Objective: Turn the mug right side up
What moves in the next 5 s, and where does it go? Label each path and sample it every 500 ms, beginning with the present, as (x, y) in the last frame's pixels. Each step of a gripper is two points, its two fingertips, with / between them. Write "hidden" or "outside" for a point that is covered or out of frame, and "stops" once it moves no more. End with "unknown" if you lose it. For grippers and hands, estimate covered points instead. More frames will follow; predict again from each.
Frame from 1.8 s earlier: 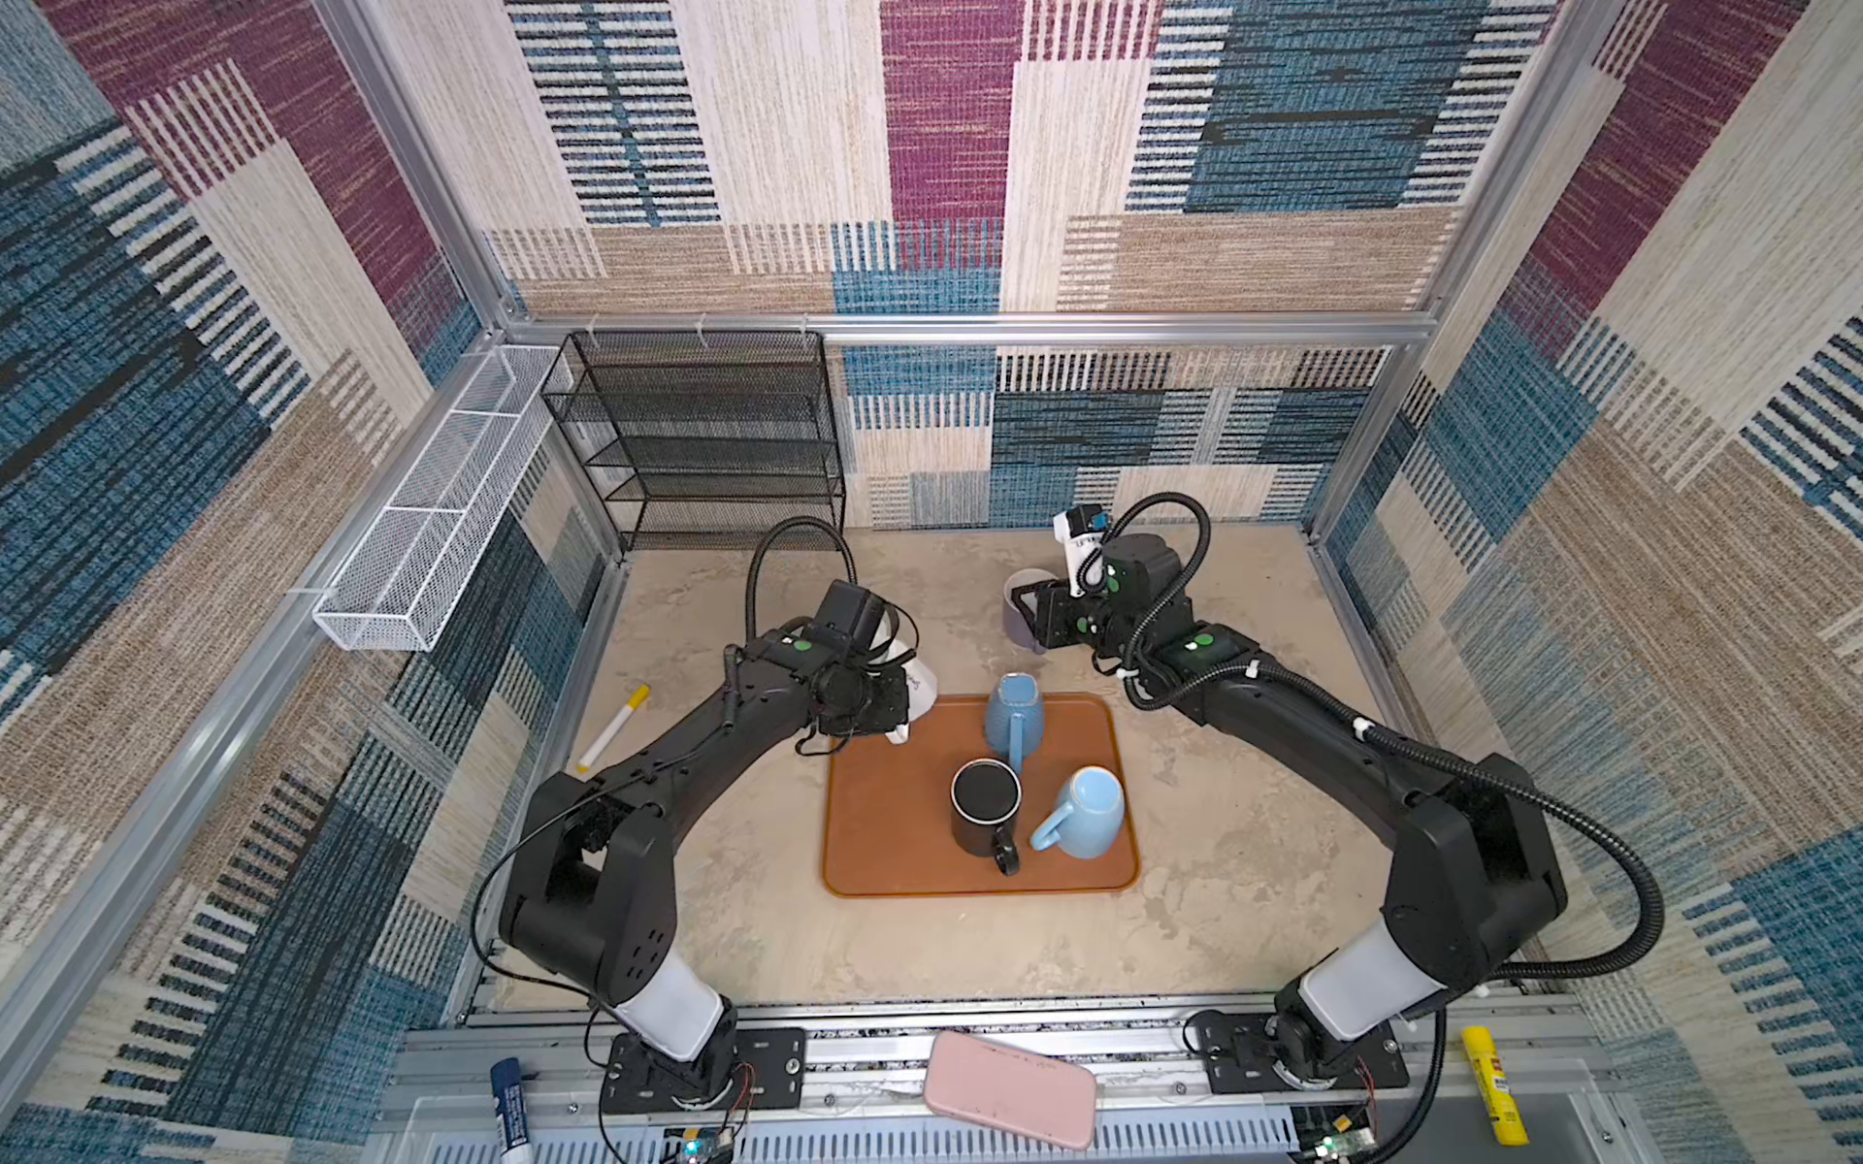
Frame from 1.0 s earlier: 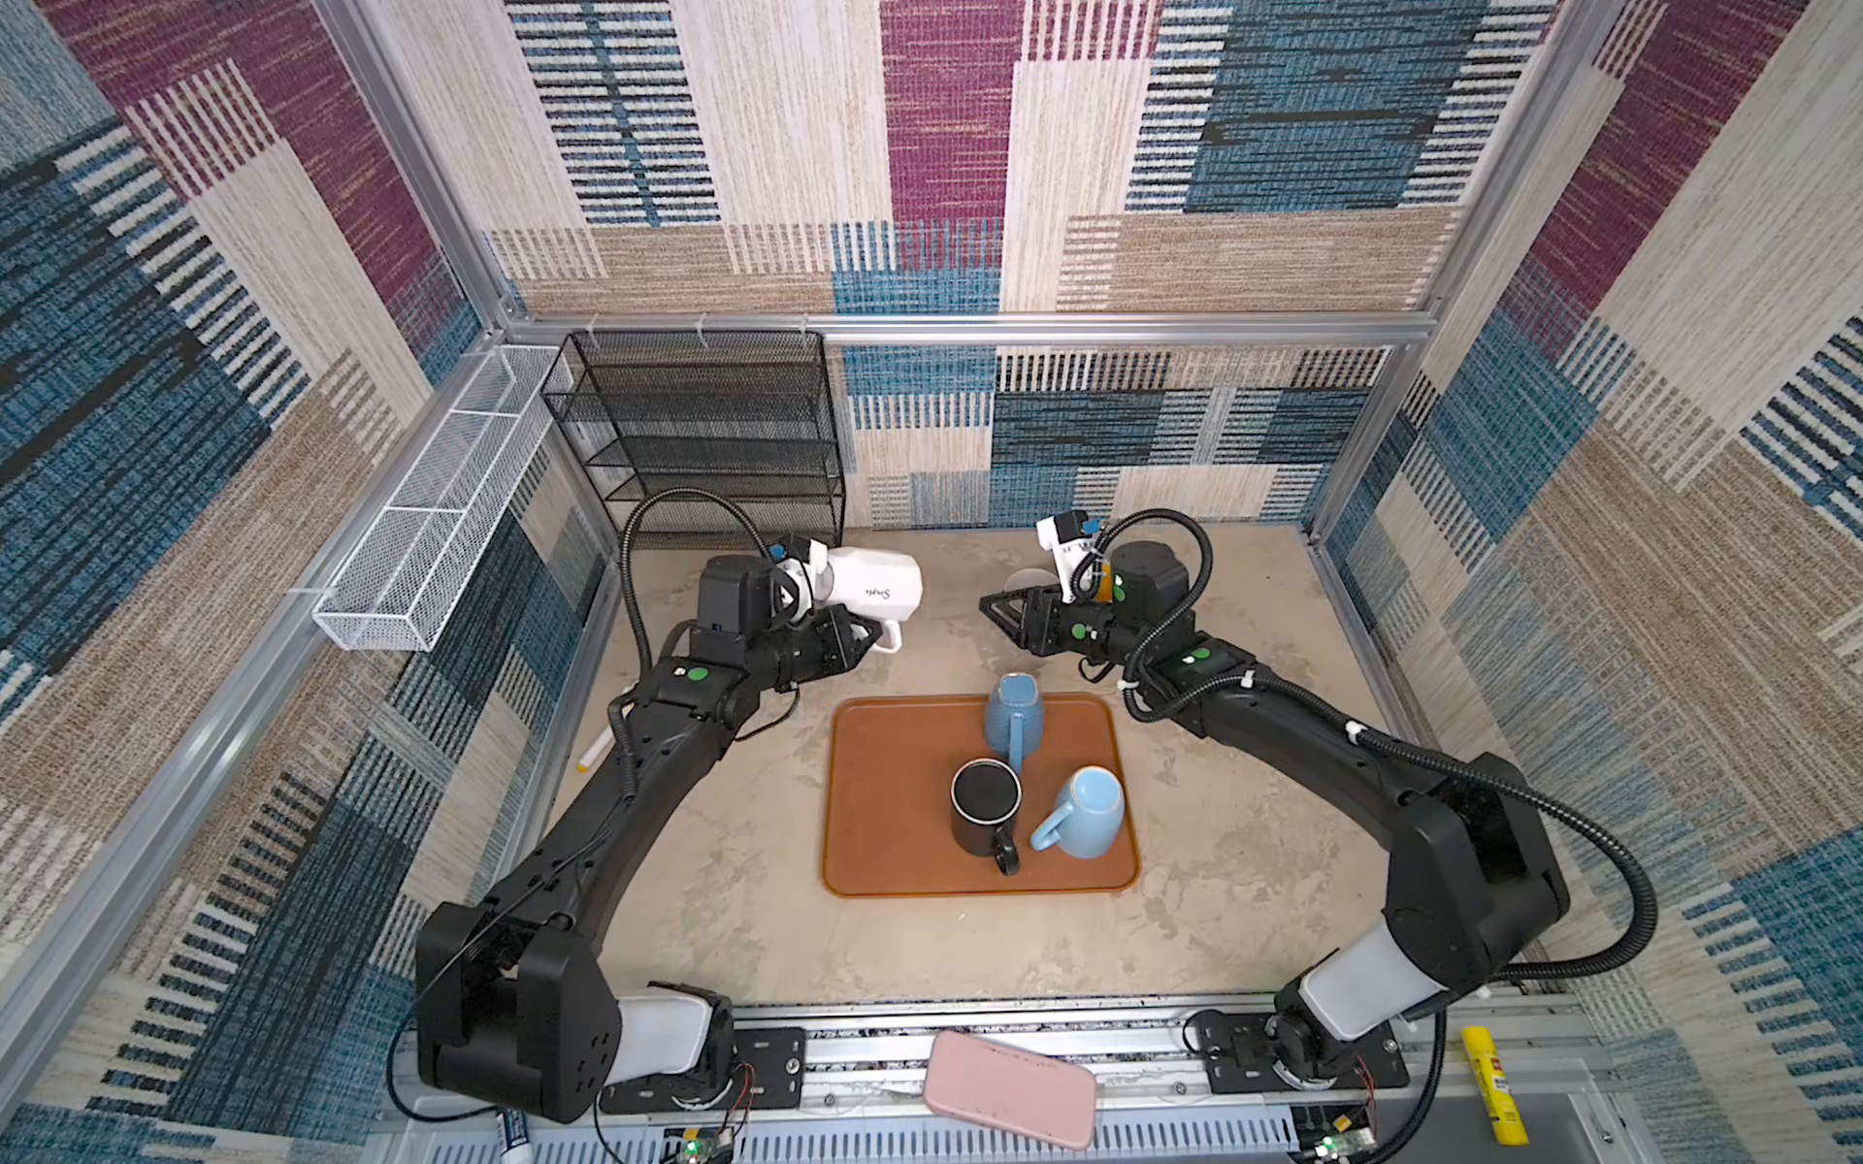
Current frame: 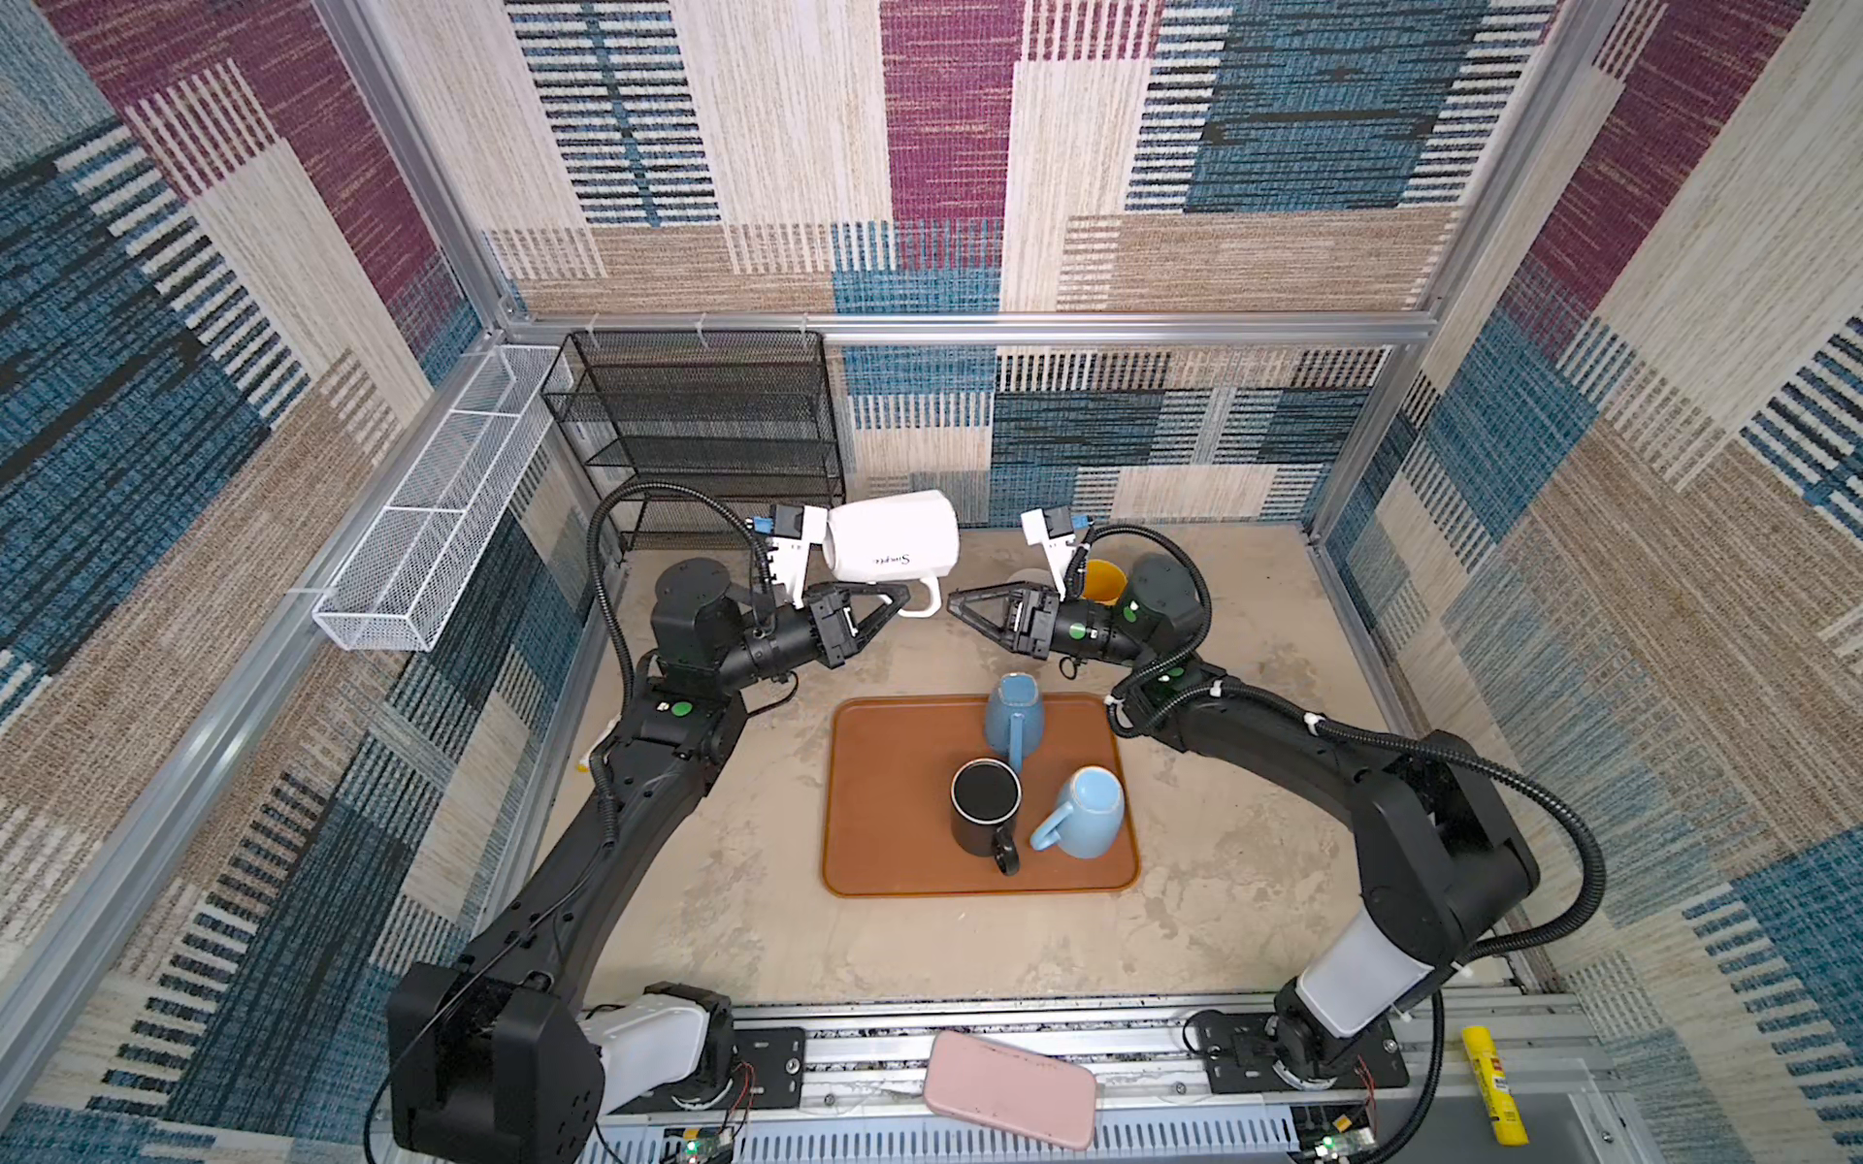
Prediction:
white mug: (894, 541) (897, 538) (901, 533) (909, 533) (913, 530) (910, 528) (905, 525) (909, 523) (932, 522) (953, 531) (956, 553)
robot's right gripper: (949, 604)/(950, 600) (945, 589)/(943, 585) (939, 579)/(937, 576) (936, 579)/(933, 578) (935, 580)/(934, 578) (935, 580)/(933, 578) (933, 576)/(932, 574) (931, 569)/(933, 569) (950, 560)/(956, 560) (961, 564)/(970, 565) (964, 581)/(974, 581)

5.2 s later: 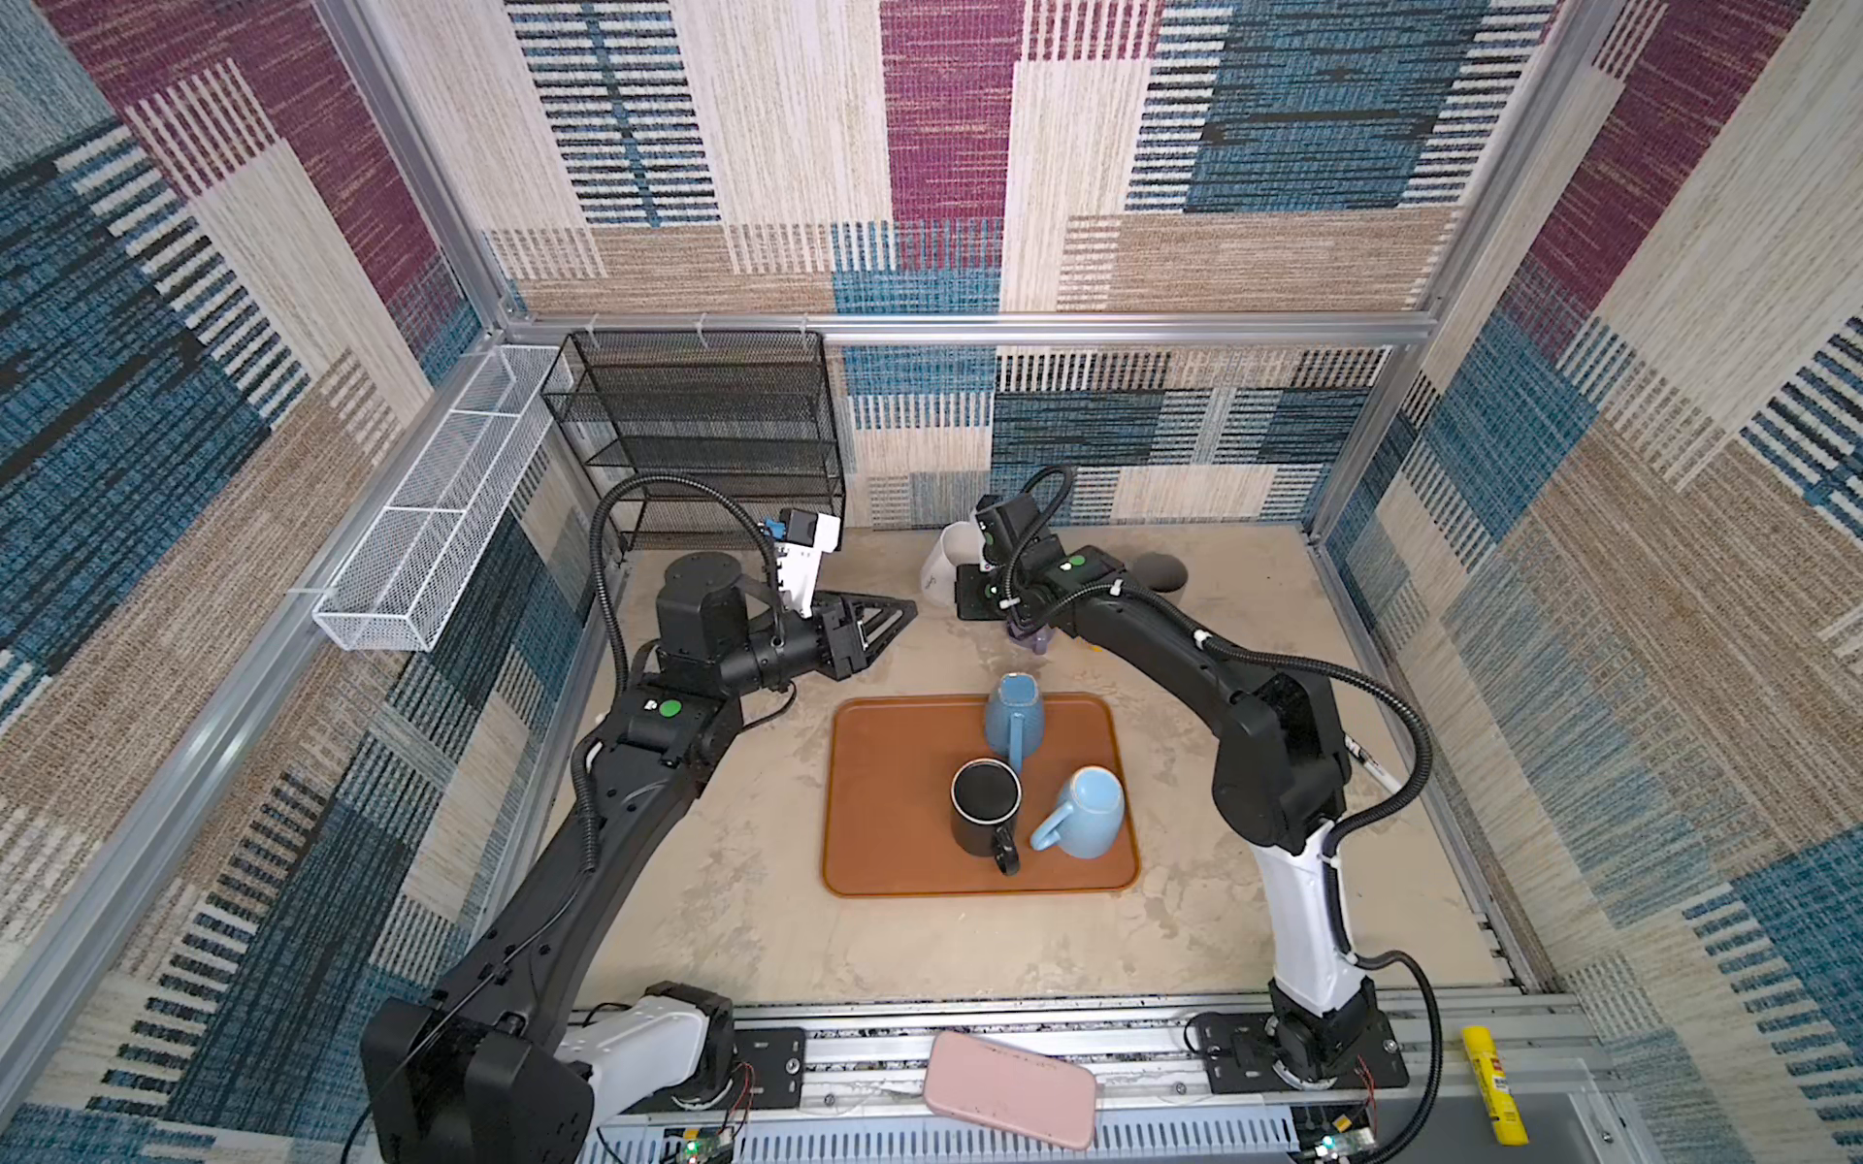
robot's right gripper: (959, 594)/(969, 594) (965, 611)/(975, 611) (971, 618)/(981, 618) (971, 625)/(981, 624) (967, 623)/(977, 622) (964, 623)/(974, 622) (961, 624)/(971, 623) stops

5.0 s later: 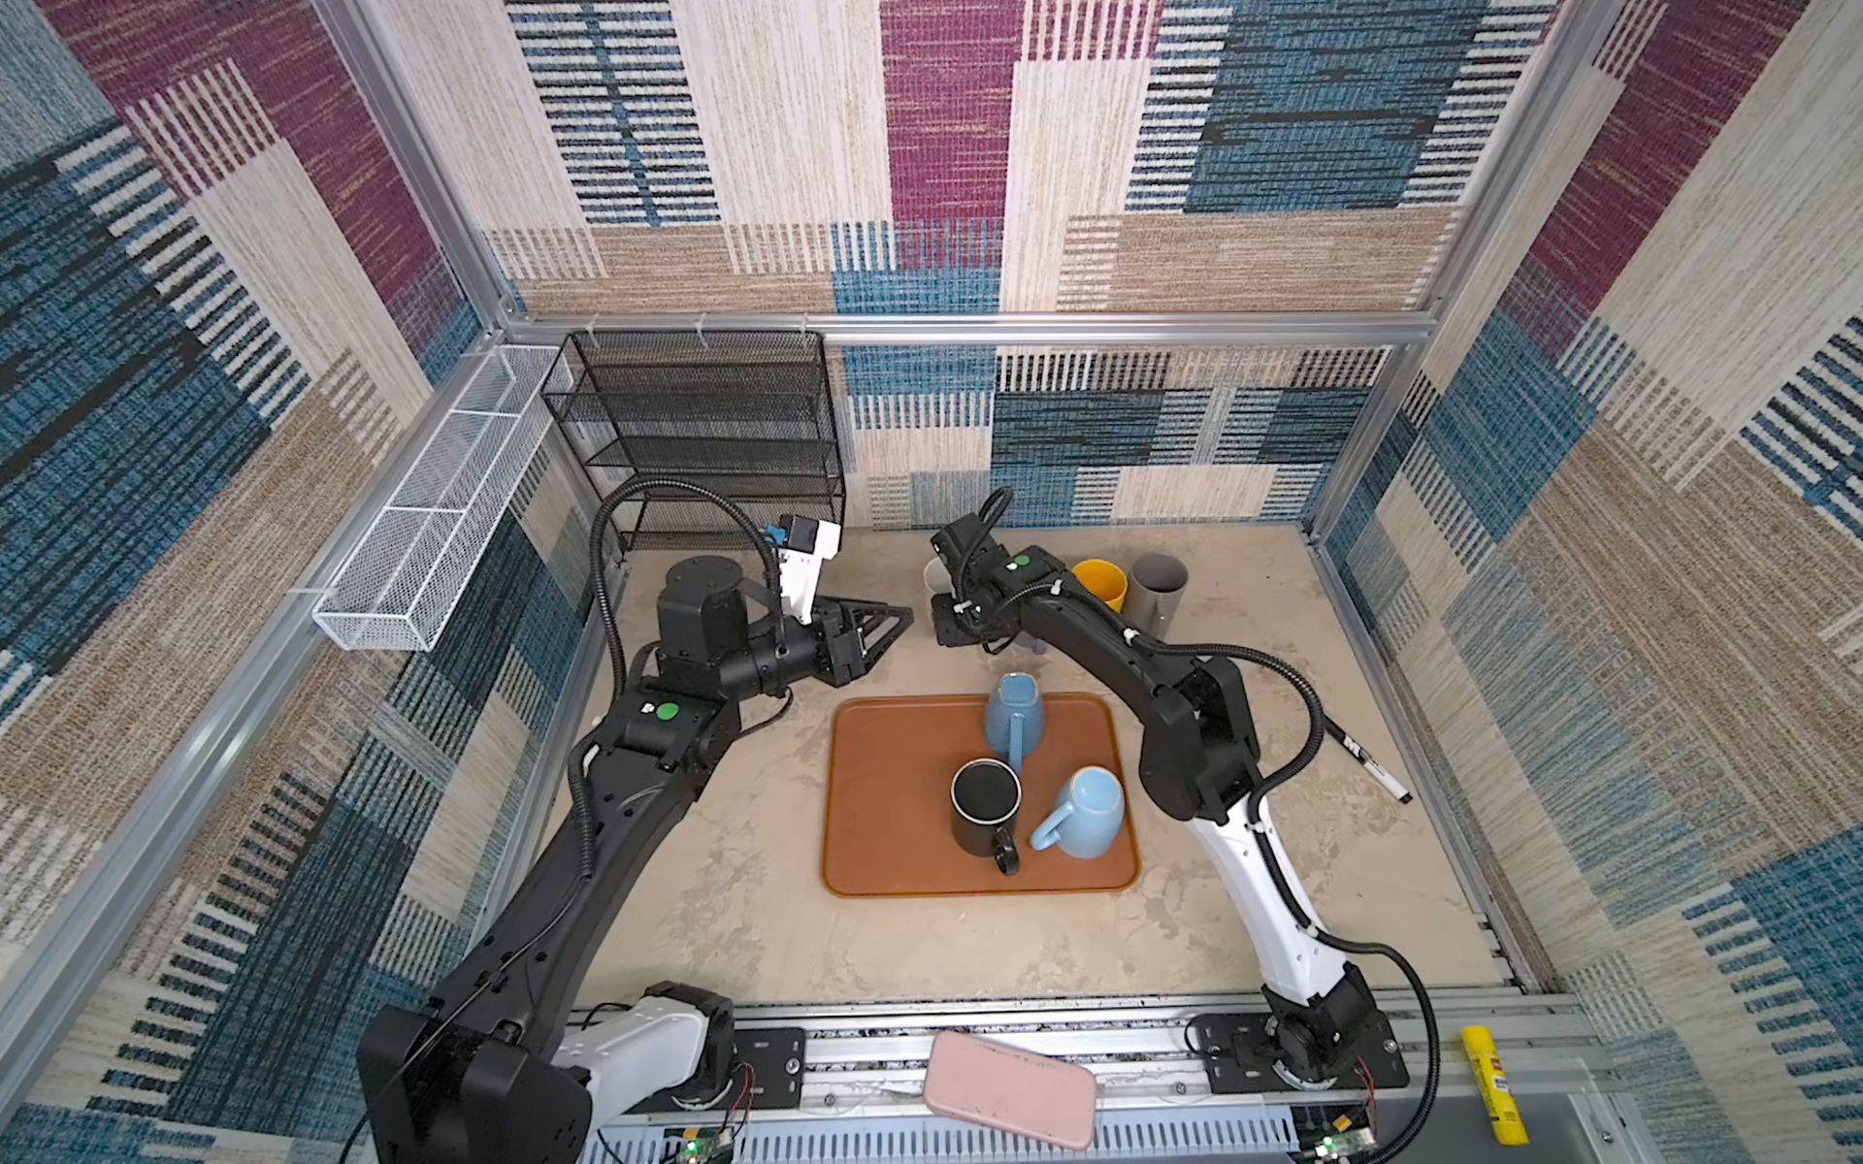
robot's left gripper: (891, 611)/(911, 616) (890, 614)/(911, 620) (888, 614)/(909, 619) (887, 614)/(909, 619) (867, 612)/(893, 612) (867, 661)/(894, 657) (929, 729)/(957, 727) (977, 730)/(1006, 730) (991, 732)/(1019, 734) (998, 732)/(1024, 734) (986, 731)/(1003, 733)
robot's right gripper: (949, 630)/(963, 628) (952, 624)/(966, 622) (956, 618)/(970, 617) (961, 605)/(978, 603) (974, 569)/(998, 566) (1006, 552)/(1031, 550) (1043, 542)/(1070, 542) (1064, 562)/(1092, 564) (1073, 571)/(1101, 573) stops

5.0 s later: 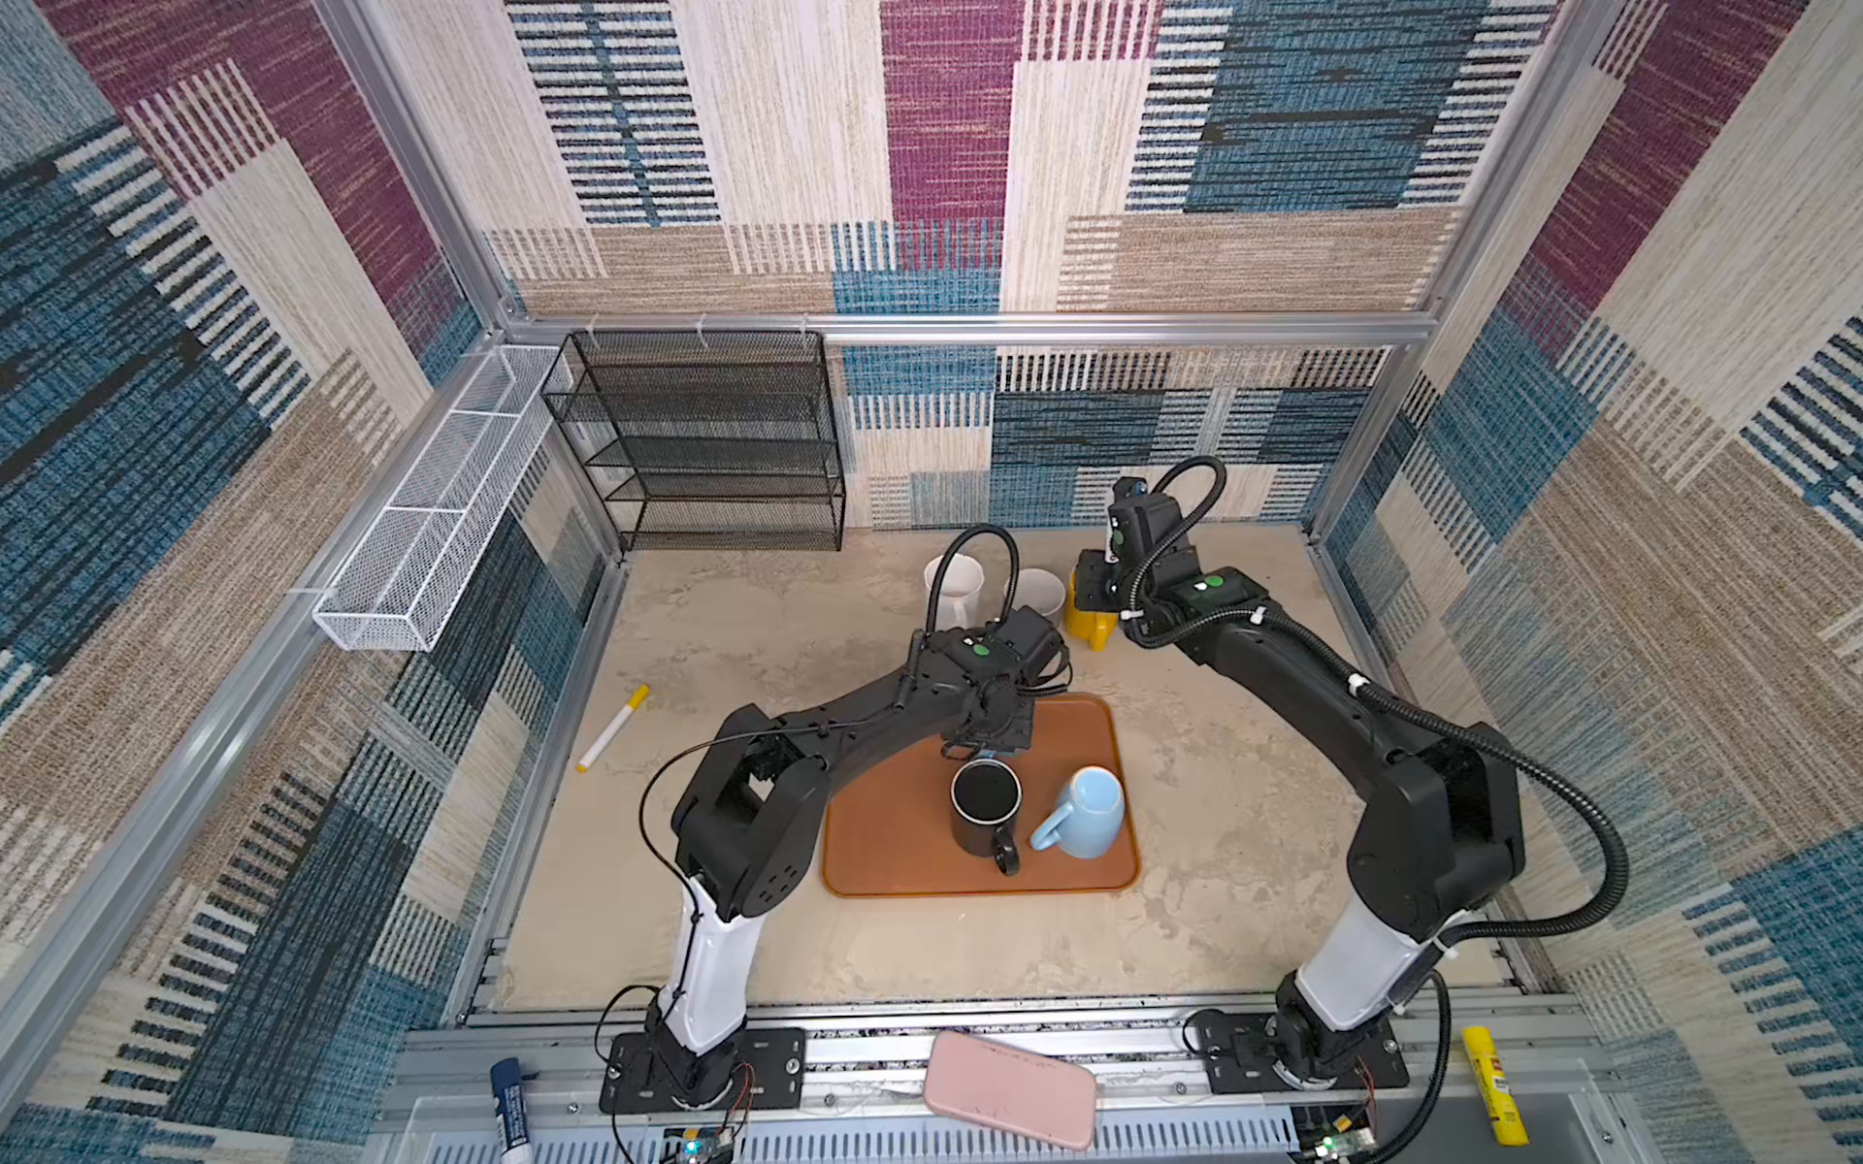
blue mug with red flower: (1007, 713) (982, 715) (931, 722) (909, 724) (905, 725) (909, 721) (911, 713) (905, 681) (885, 617) (899, 565) (914, 547)
robot's left gripper: (985, 732)/(1001, 734) (959, 734)/(972, 736) (916, 738)/(929, 738) (883, 747)/(898, 746) (885, 743)/(902, 743) (898, 744)/(908, 744) (903, 734)/(909, 734) (890, 694)/(897, 694) (873, 646)/(879, 645) (897, 600)/(901, 598) (911, 588)/(914, 587)
robot's right gripper: (1078, 571)/(1106, 572) (1078, 571)/(1106, 572) (1072, 574)/(1099, 576) (1062, 577)/(1088, 579) (1060, 581)/(1085, 582) (1060, 581)/(1085, 582) (1056, 576)/(1082, 576) (1038, 575)/(1062, 575) (1013, 593)/(1030, 593) (985, 603)/(996, 602) (963, 600)/(971, 599)

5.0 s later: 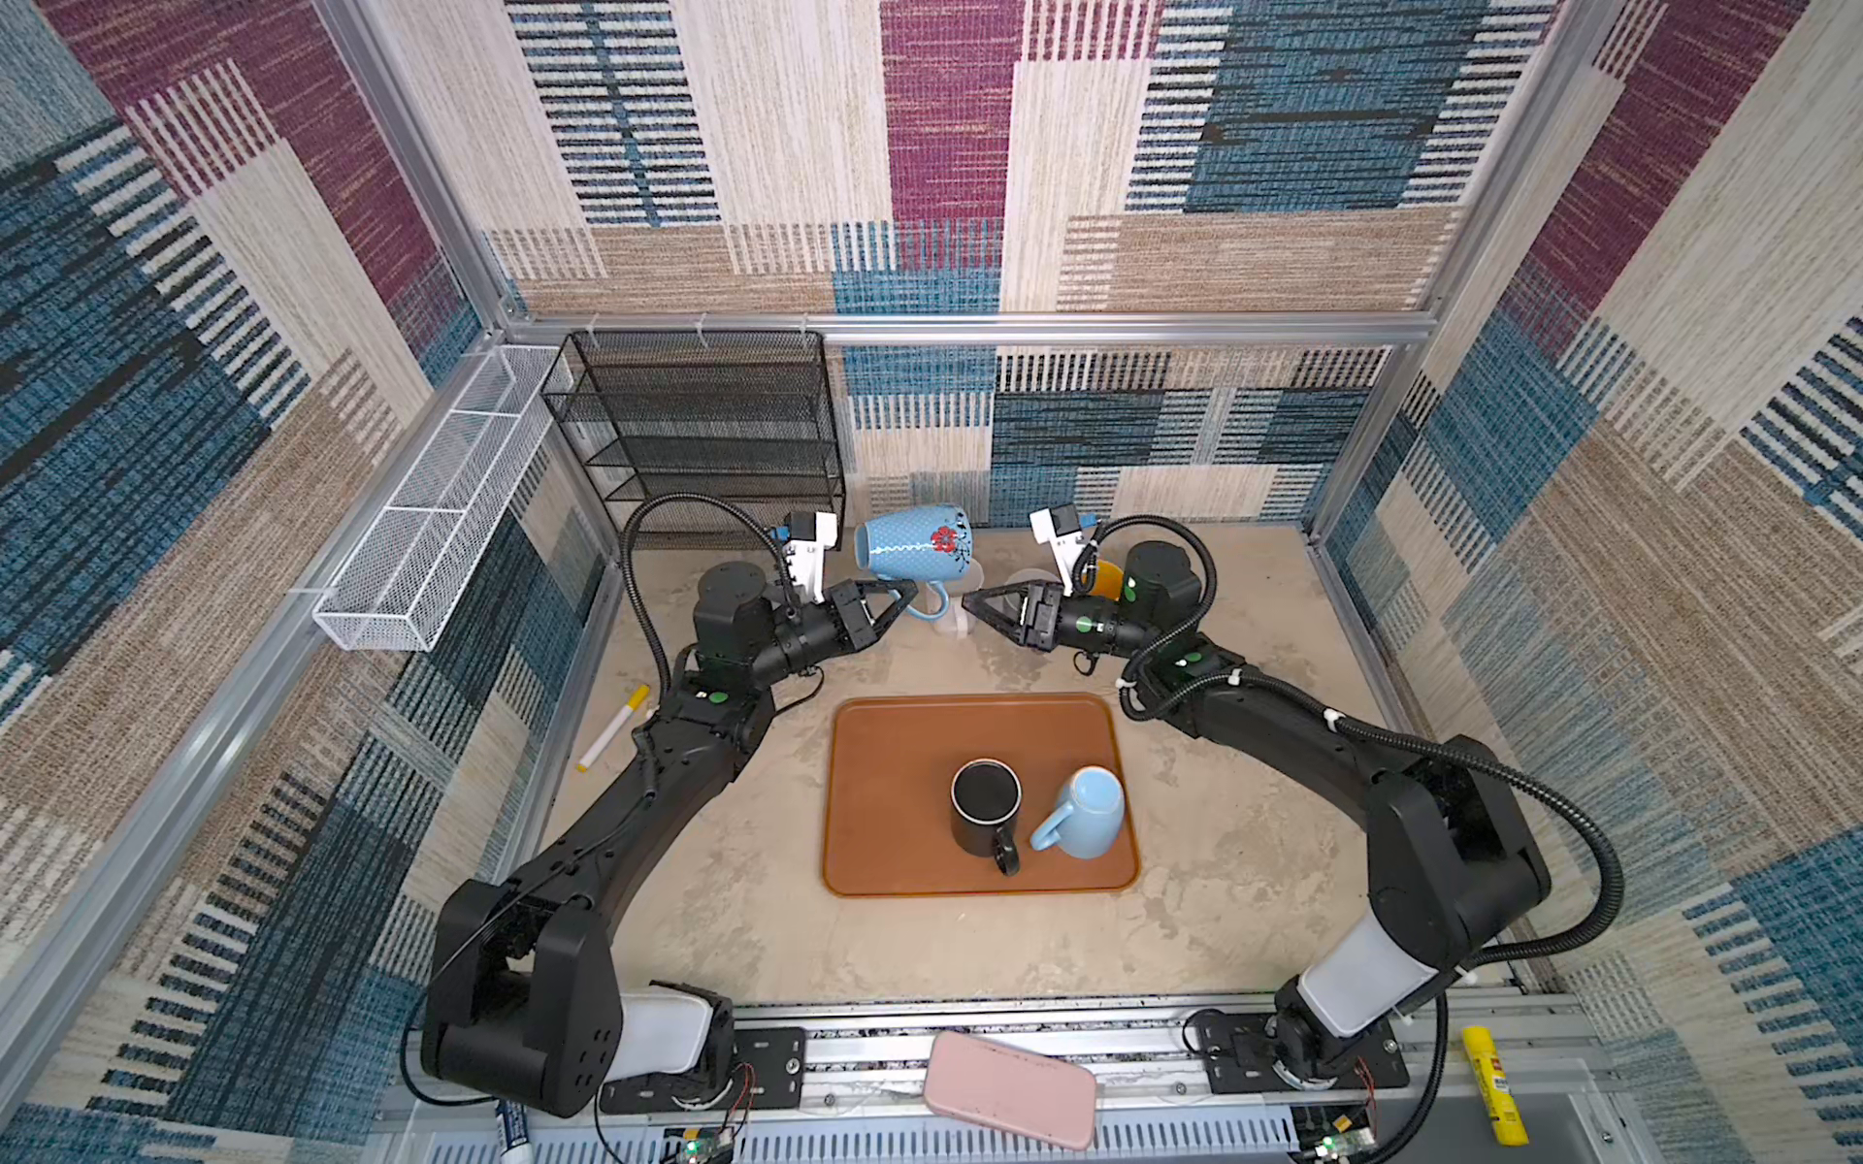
blue mug with red flower: (914, 547) (919, 542) (923, 538) (923, 535) (925, 535) (921, 535) (918, 532) (918, 530) (907, 532) (901, 558) (895, 590)
robot's left gripper: (911, 588)/(914, 587) (920, 585)/(922, 584) (923, 581)/(925, 581) (924, 577)/(925, 577) (926, 579)/(928, 579) (927, 583)/(931, 581) (920, 596)/(927, 595) (905, 604)/(913, 603) (876, 615)/(884, 613) (864, 626)/(870, 625) (867, 636)/(872, 635)
robot's right gripper: (963, 600)/(971, 599) (947, 591)/(952, 589) (945, 583)/(947, 582) (941, 577)/(944, 577) (936, 584)/(938, 584) (938, 583)/(940, 583) (938, 575)/(941, 574) (938, 575)/(943, 575) (926, 568)/(934, 568) (896, 595)/(906, 595) (898, 631)/(908, 630)

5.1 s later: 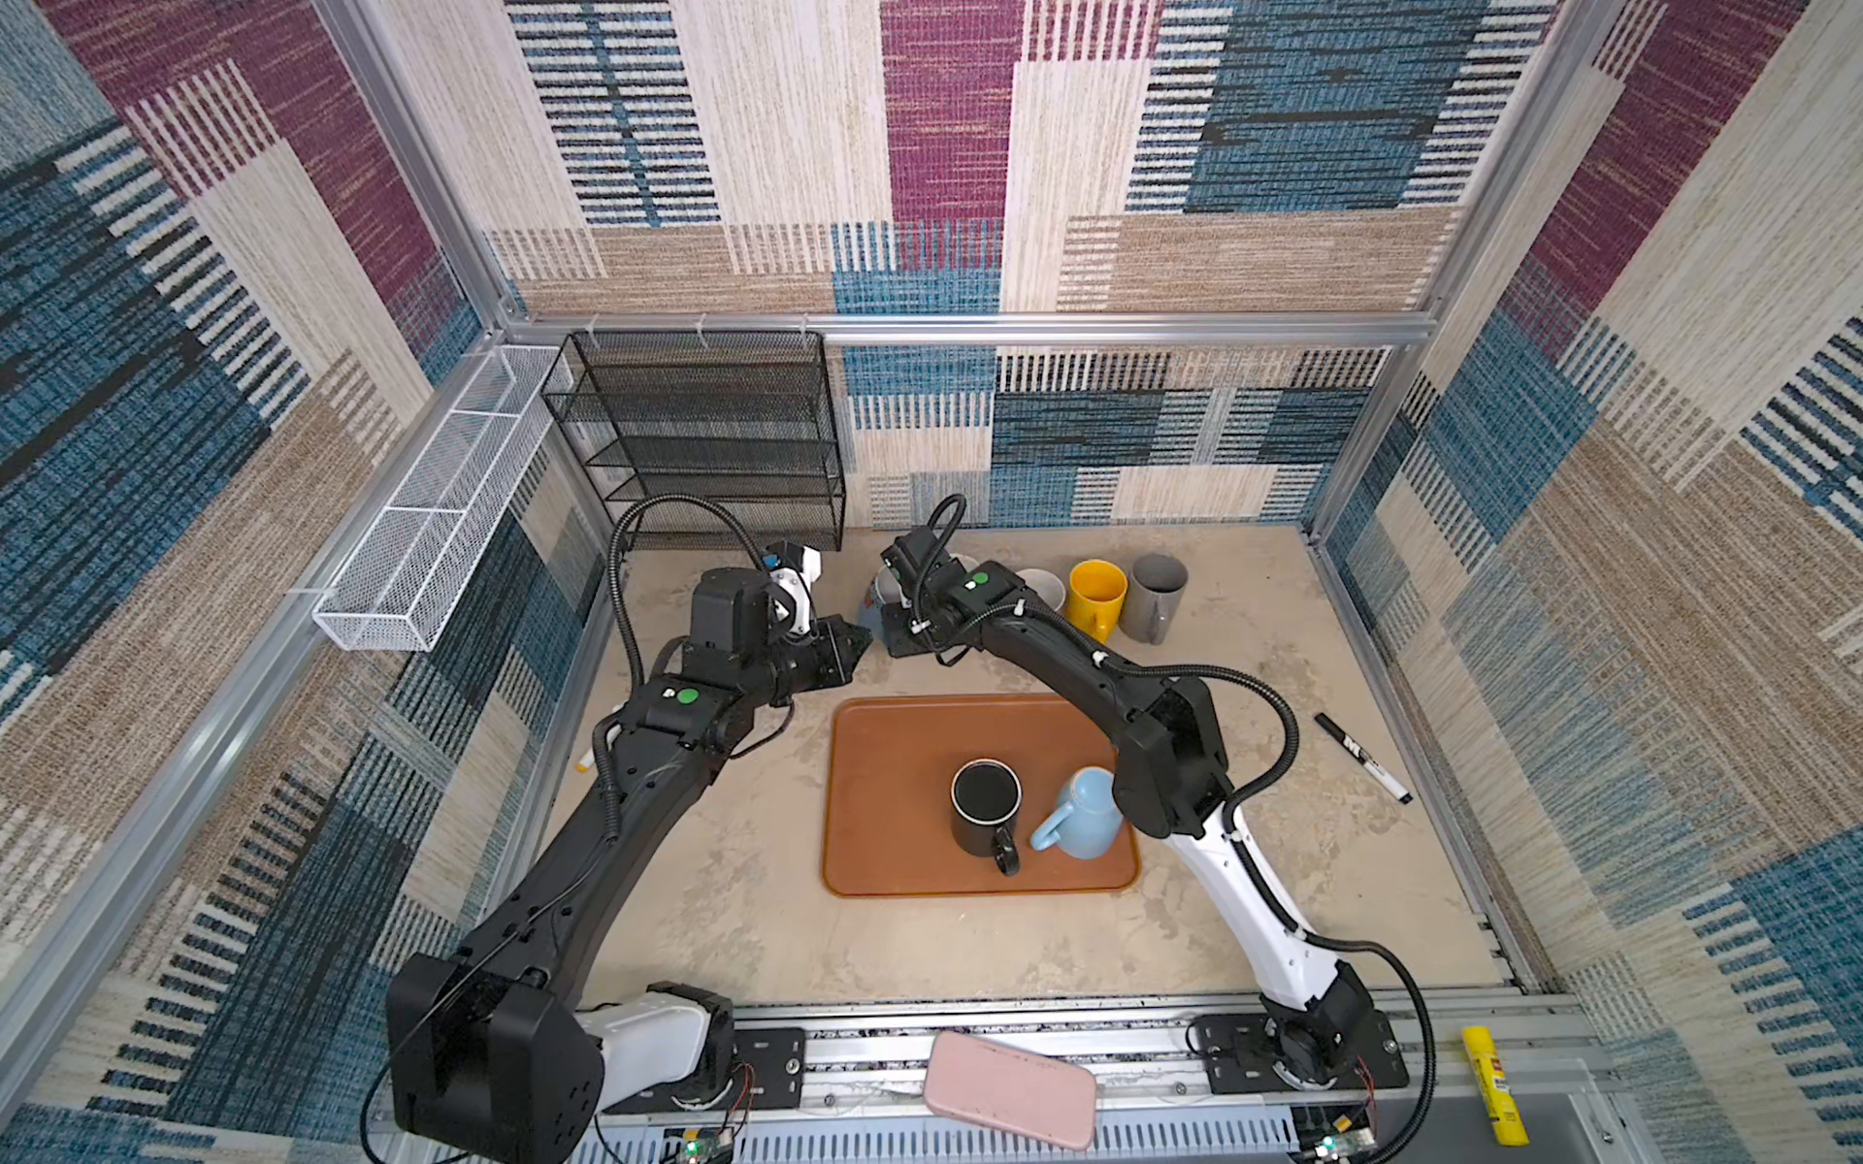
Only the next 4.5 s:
robot's left gripper: (866, 637)/(872, 636) (867, 643)/(872, 641) (867, 645)/(871, 644) (866, 644)/(871, 643) (865, 644)/(871, 643) (860, 647)/(865, 646) (847, 667)/(861, 663) (848, 679)/(863, 674) (867, 663)/(882, 659) (867, 662)/(880, 660)
robot's right gripper: (898, 634)/(908, 633) (901, 640)/(911, 638) (902, 648)/(911, 645) (902, 651)/(911, 648) (897, 650)/(911, 645) (892, 647)/(907, 643) (876, 657)/(894, 651) (875, 658)/(892, 653) (951, 620)/(969, 617) (974, 619)/(993, 616)

